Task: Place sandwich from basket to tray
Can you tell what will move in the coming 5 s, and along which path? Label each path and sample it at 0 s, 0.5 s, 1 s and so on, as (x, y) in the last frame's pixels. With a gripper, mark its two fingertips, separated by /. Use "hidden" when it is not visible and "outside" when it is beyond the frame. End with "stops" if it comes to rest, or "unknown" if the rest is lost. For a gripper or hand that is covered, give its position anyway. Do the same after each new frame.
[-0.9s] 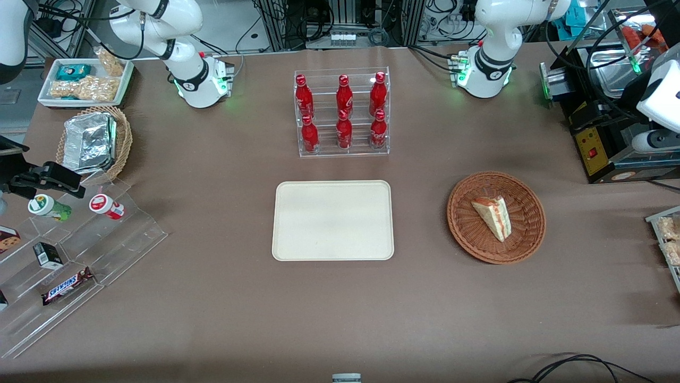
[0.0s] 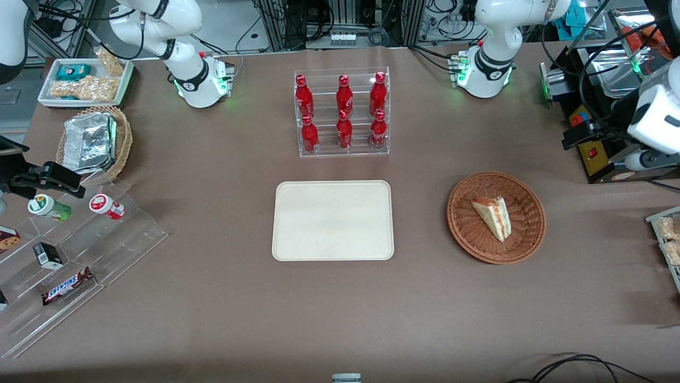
triangular sandwich: (494, 217) (494, 217) (494, 217) (494, 217) (494, 217) (493, 219) (500, 219) (456, 205) (368, 204) (348, 206) (335, 207)
gripper: (567, 145)/(608, 137) (547, 173)/(581, 157) (503, 210)/(528, 192) (488, 216)/(509, 200) (487, 216)/(508, 200) (489, 217)/(501, 205) (501, 216)/(504, 212) (458, 196)/(462, 193) (366, 189)/(371, 189) (329, 199)/(343, 198) (332, 206)/(360, 202)

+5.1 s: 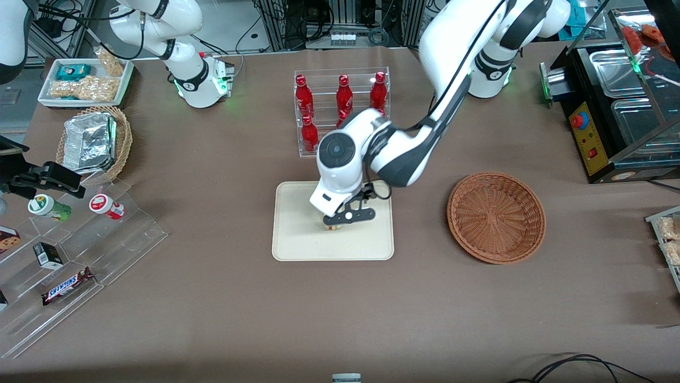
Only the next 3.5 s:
gripper: (335, 205)/(365, 201) (405, 178)/(441, 170) (531, 150)/(572, 141) (548, 151)/(588, 141) (563, 134)/(606, 126) (564, 121)/(608, 113) stops

